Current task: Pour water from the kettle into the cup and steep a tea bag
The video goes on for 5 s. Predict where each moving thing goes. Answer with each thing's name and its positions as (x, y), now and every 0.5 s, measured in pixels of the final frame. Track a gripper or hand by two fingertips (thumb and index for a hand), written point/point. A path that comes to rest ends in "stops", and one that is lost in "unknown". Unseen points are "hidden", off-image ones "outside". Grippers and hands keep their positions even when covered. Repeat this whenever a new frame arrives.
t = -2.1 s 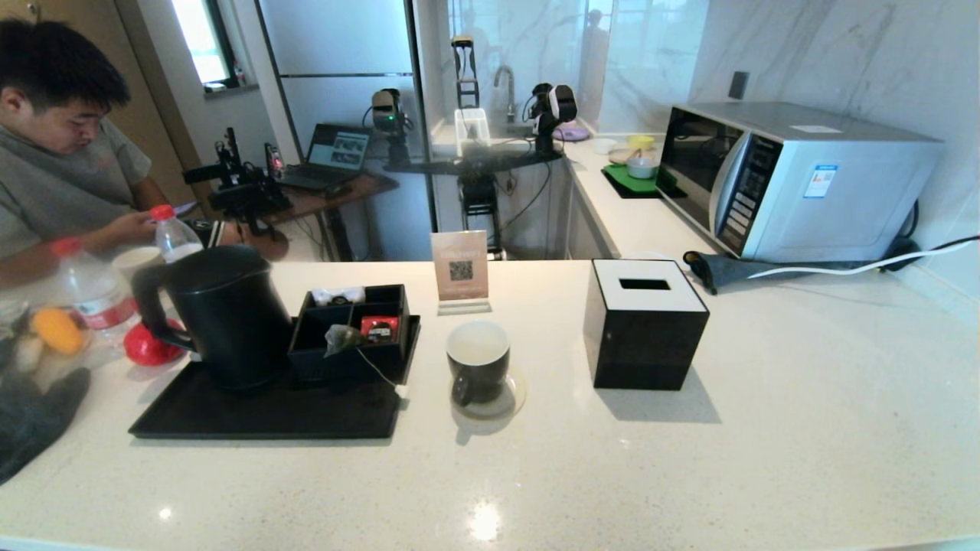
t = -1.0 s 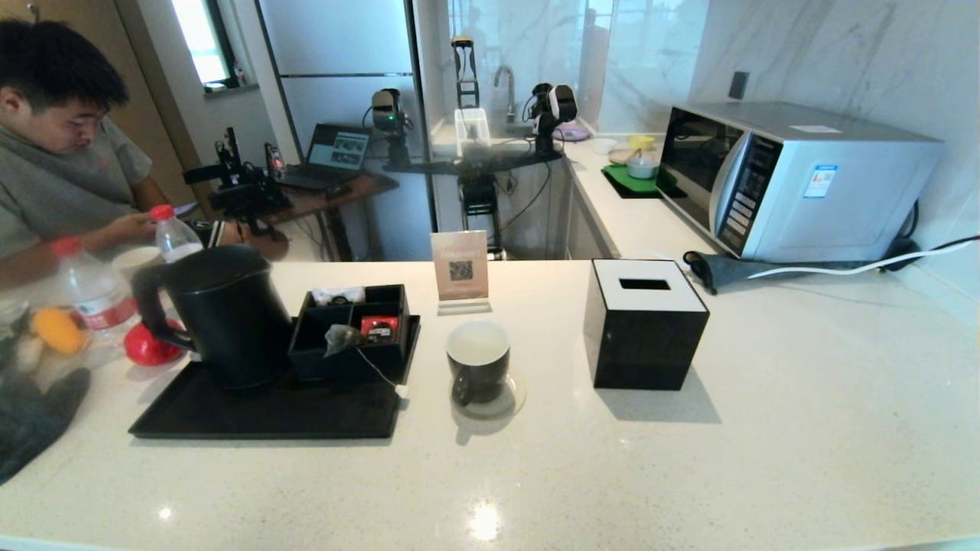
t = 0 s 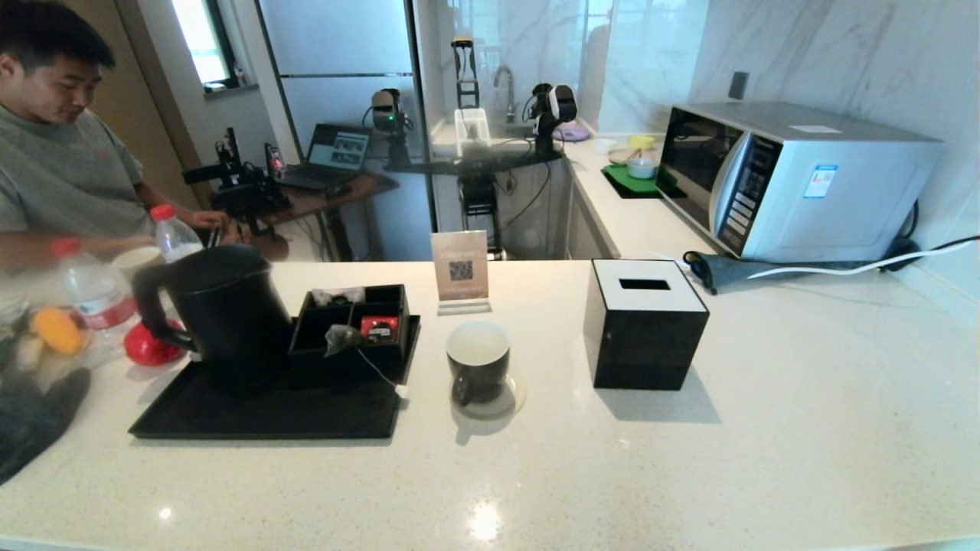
person's hand: (184, 234)/(196, 242) outside outside outside (224, 231)/(239, 237) (223, 230)/(239, 236) (222, 229)/(239, 234) (223, 229)/(240, 233) (224, 228)/(240, 233) outside outside
robot's left gripper: outside outside (2, 432)/(7, 432) (28, 441)/(32, 440) (10, 408)/(14, 407) (36, 377)/(39, 377) (17, 362)/(74, 355) outside/(85, 363) (14, 353)/(105, 353) (36, 327)/(122, 331) (80, 307)/(158, 314)

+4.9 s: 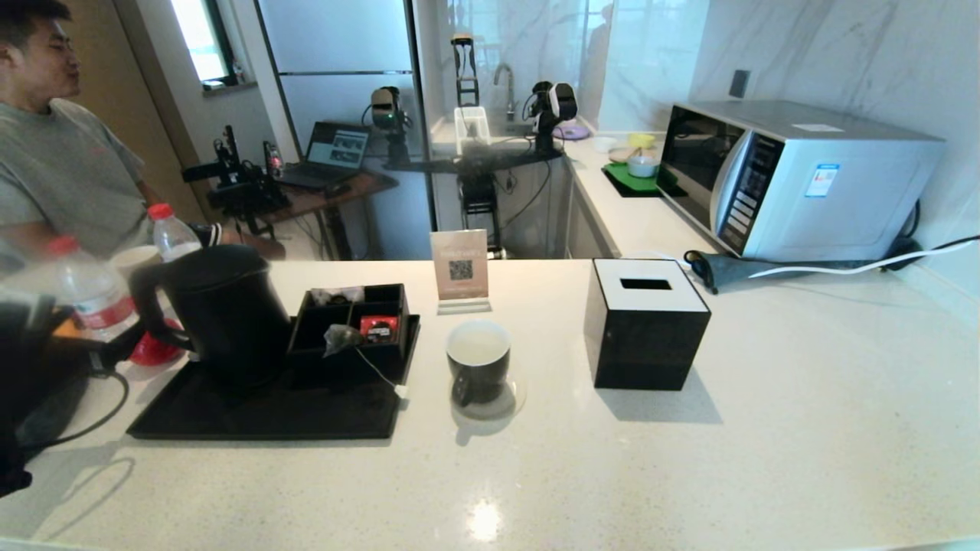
person's hand: outside (202, 212)/(214, 218) (196, 228)/(208, 236) (174, 214)/(186, 224) (153, 201)/(164, 211) (70, 246)/(85, 257) (61, 249)/(73, 262) (51, 249)/(63, 263) (21, 242)/(24, 260) outside outside
robot's left gripper: (72, 309)/(151, 316) (85, 304)/(162, 311) (98, 301)/(172, 310) (110, 293)/(180, 300) (111, 281)/(181, 290) (124, 276)/(193, 286) (126, 272)/(194, 282) (126, 266)/(194, 277) (131, 265)/(199, 276) (142, 256)/(209, 267) (146, 253)/(212, 265)

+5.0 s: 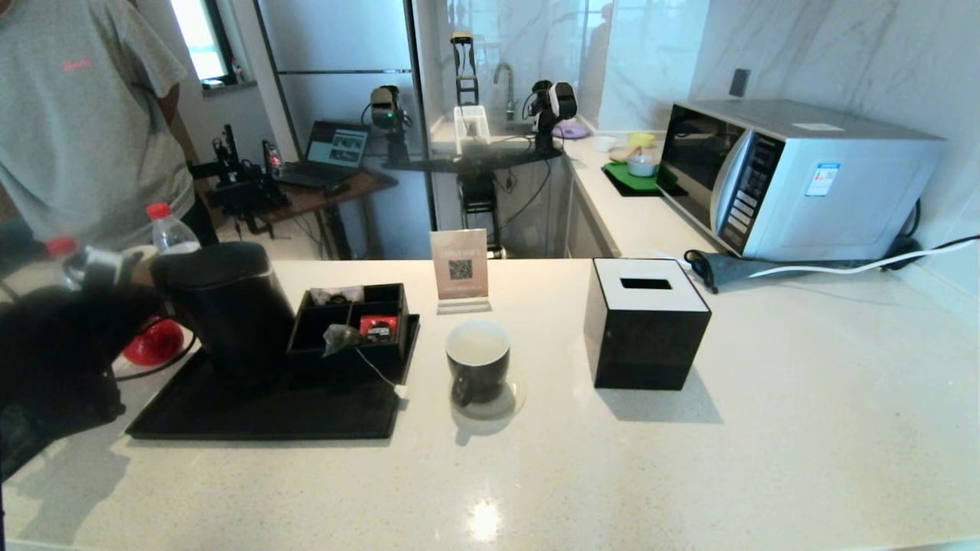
black electric kettle: (224, 312) (224, 312) (226, 310) (226, 306) (227, 303) (227, 302) (222, 303) (213, 306) (203, 303) (193, 299) (180, 295)
robot's left gripper: (146, 253)/(212, 265) (149, 255)/(215, 267) (159, 254)/(212, 264) (173, 254)/(194, 258) (179, 255)/(194, 258) (177, 250)/(192, 253) (168, 253)/(183, 255) (154, 251)/(170, 253) (141, 244)/(158, 246) (130, 234)/(147, 236) (105, 233)/(124, 234)

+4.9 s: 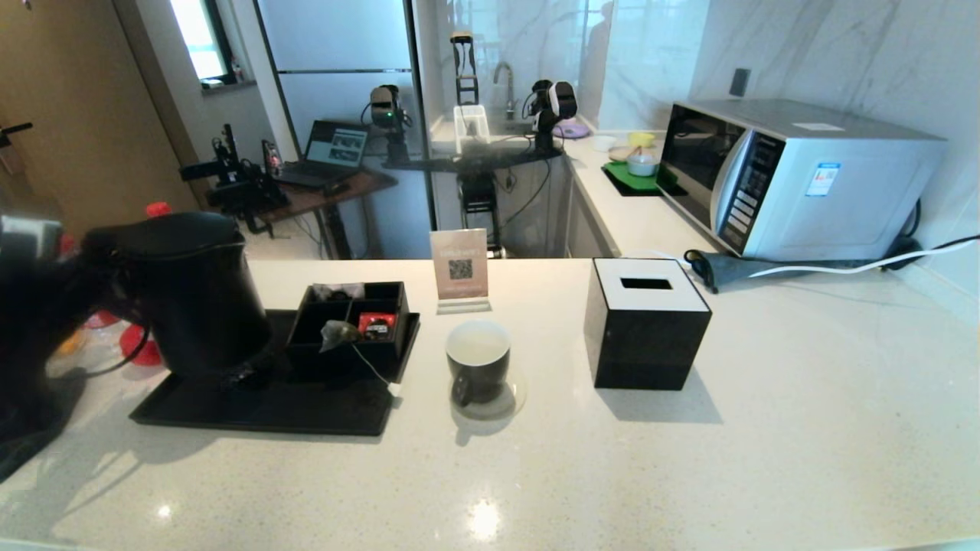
black electric kettle: (184, 295) (169, 294) (156, 298) (169, 309) (195, 323) (213, 331) (253, 336) (298, 332) (317, 332) (329, 335) (327, 340)
robot's left gripper: (113, 235)/(131, 236) (88, 231)/(108, 232) (66, 230)/(89, 231) (69, 229)/(93, 231) (109, 228)/(132, 232) (131, 232)/(153, 236) (191, 236)/(210, 241) (226, 236)/(246, 240) (253, 237)/(273, 242) (256, 244)/(277, 249) (255, 250)/(276, 256)

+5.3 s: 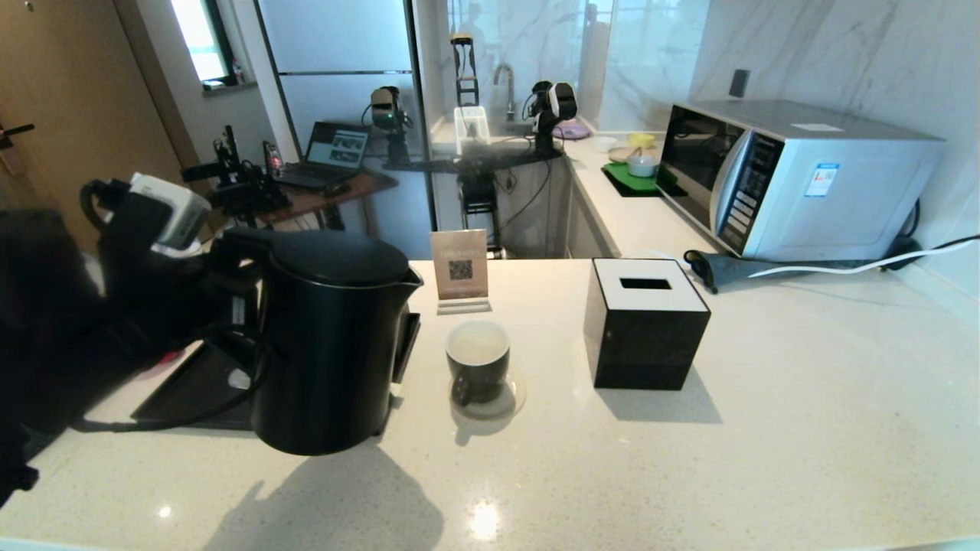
black electric kettle: (323, 340) (322, 341) (342, 335) (349, 335) (351, 336) (353, 338) (352, 336) (354, 336) (360, 336) stops
robot's left gripper: (251, 244)/(272, 250) (249, 244)/(270, 252) (271, 240)/(291, 248) (294, 241)/(313, 249) (297, 245)/(316, 254) (302, 247)/(320, 257) (304, 246)/(321, 256) (310, 243)/(327, 253) (320, 243)/(337, 254) stops

